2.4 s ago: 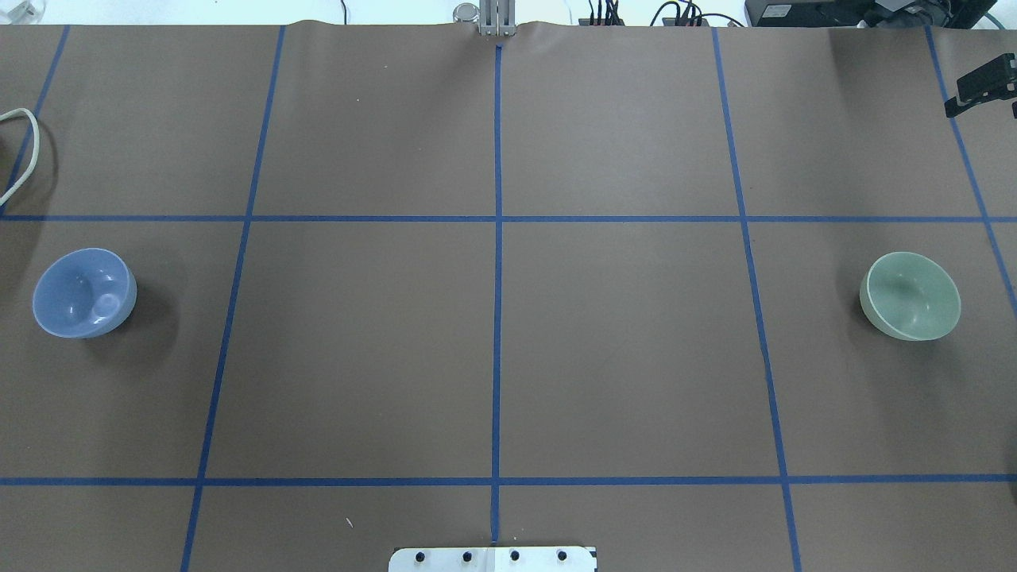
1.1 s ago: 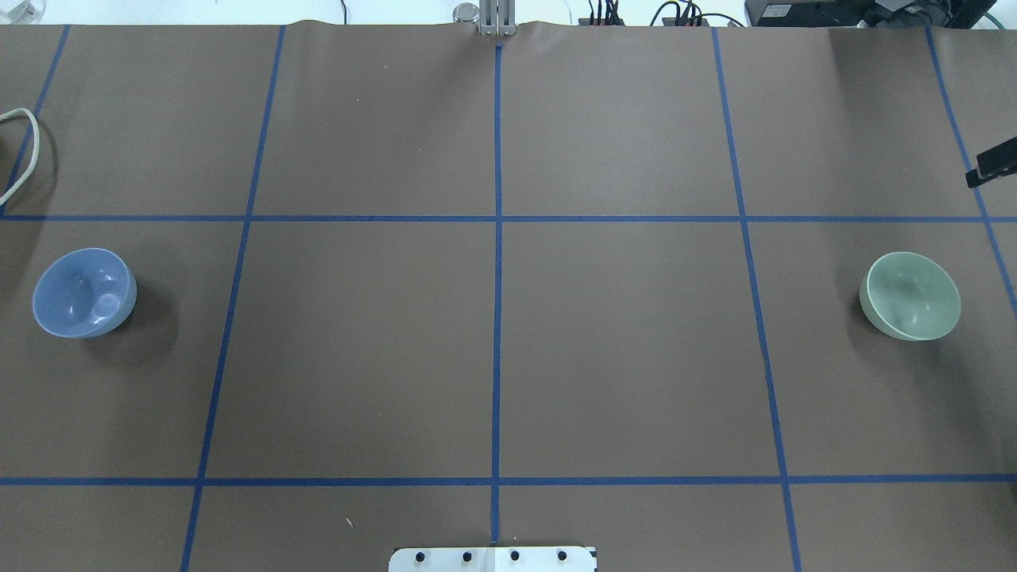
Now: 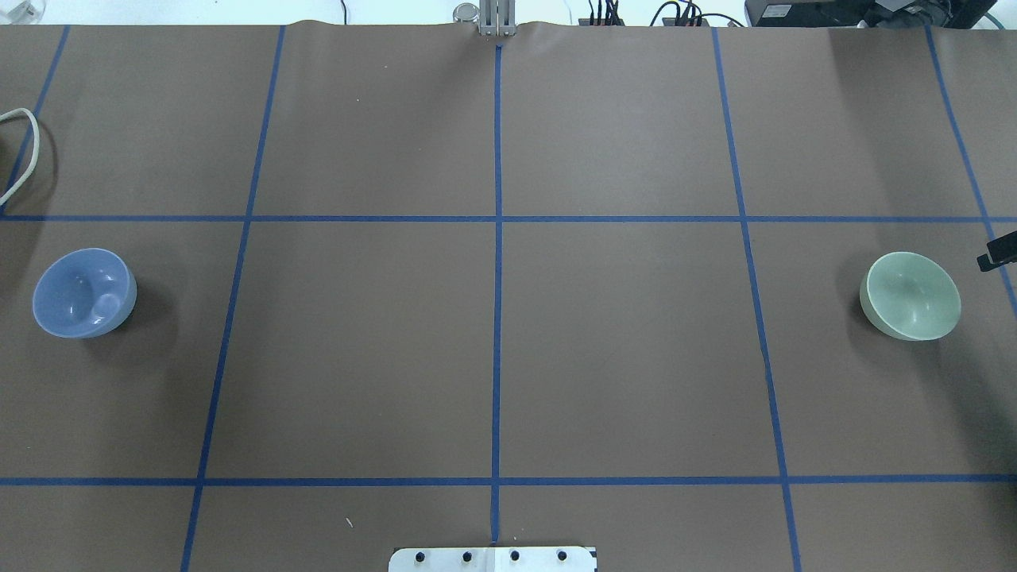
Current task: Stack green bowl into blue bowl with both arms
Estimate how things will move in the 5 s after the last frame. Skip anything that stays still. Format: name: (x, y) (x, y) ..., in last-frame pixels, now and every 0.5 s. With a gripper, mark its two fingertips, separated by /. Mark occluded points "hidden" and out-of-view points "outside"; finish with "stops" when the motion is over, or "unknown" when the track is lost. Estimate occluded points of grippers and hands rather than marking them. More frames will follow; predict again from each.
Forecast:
blue bowl: (84, 292) (84, 292) (84, 292) (84, 292) (84, 292) (93, 285) (127, 258) (213, 242) (314, 238) (371, 242) (394, 247)
robot's left gripper: outside outside/(20, 238) (2, 245)/(52, 255) (23, 255)/(71, 265) (44, 268)/(82, 277) (65, 274)/(71, 275) (81, 264)/(84, 265) (159, 231)/(161, 231) (267, 241)/(269, 241) (330, 249)/(333, 248) (356, 252)/(359, 252)
robot's right gripper: (984, 267)/outside (983, 279)/outside (981, 280)/outside (981, 281)/outside (981, 281)/outside (980, 281)/outside (975, 283)/outside (953, 291)/(1011, 287) (936, 284)/(992, 280) (930, 282)/(982, 278) (937, 290)/(970, 287)

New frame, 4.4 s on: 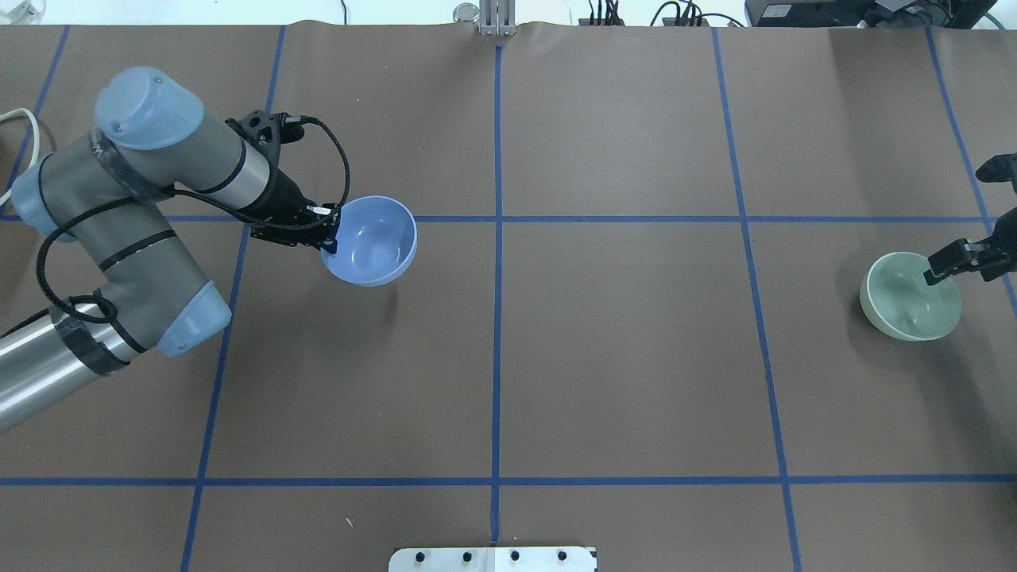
blue bowl: (369, 241) (392, 246) (409, 250) (418, 251) (448, 254) (485, 270) (492, 281) stops
green bowl: (911, 296) (913, 294) (915, 292) (905, 288) (864, 252) (823, 202) (816, 191) (805, 178) (777, 165) (705, 169) (622, 210)
robot's left gripper: (324, 248)/(327, 248) (354, 251)/(357, 251) (369, 258)/(371, 258) (388, 259)/(390, 258) (422, 262)/(424, 262) (443, 277)/(445, 277) (448, 290)/(451, 289) (439, 292)/(458, 290) (367, 263)/(424, 258) (246, 220)/(303, 221) (126, 188)/(182, 197)
robot's right gripper: (930, 281)/(982, 277) (936, 289)/(973, 286) (946, 293)/(950, 293) (918, 276)/(922, 276) (875, 231)/(878, 231) (860, 201)/(863, 201) (856, 196)/(860, 196) (851, 190)/(854, 190) (822, 171)/(825, 171) (734, 183)/(738, 184) (641, 230)/(645, 231)

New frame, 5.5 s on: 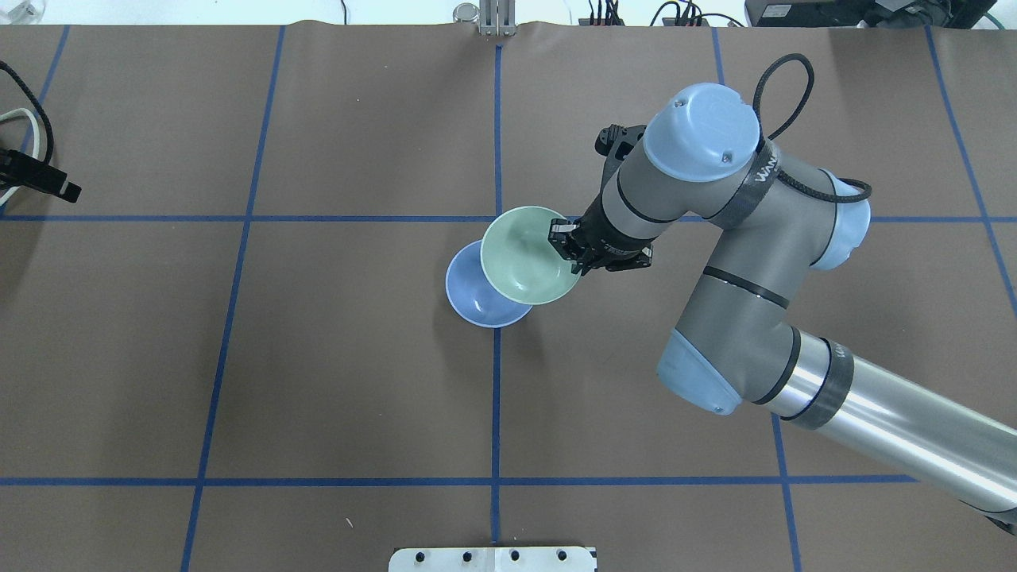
green bowl: (531, 256) (508, 280) (500, 285) (498, 284) (495, 269) (493, 259) (492, 256) (492, 260) (494, 271) stops
robot's left gripper: (28, 177)/(84, 192) outside/(53, 194) outside/(43, 191) stops
robot's right gripper: (580, 266)/(583, 267) (554, 289)/(557, 290) (547, 297)/(550, 298) (542, 295)/(545, 296) (540, 281)/(543, 282) (539, 269)/(542, 270) (535, 267)/(537, 267) (534, 271)/(537, 272) (538, 283)/(541, 284) (531, 282)/(540, 284) (518, 255)/(565, 268)

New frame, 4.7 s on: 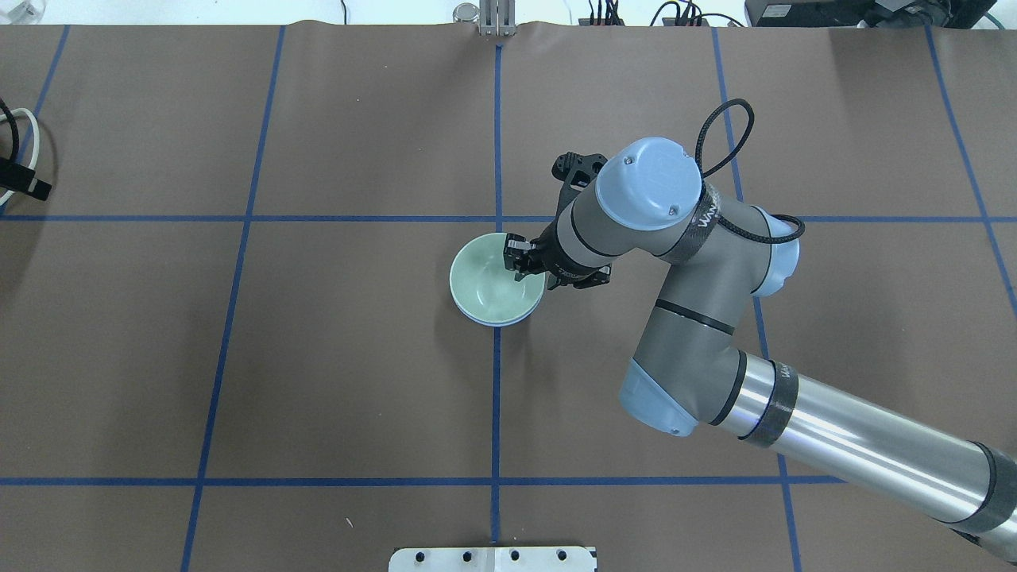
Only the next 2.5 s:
robot's left gripper: outside/(45, 192) outside/(43, 192) outside/(14, 179) outside outside outside
robot's right gripper: (523, 276)/(546, 282) (534, 224)/(592, 240) (657, 159)/(714, 170) (809, 135)/(865, 142) (936, 153)/(993, 155) (999, 168)/outside

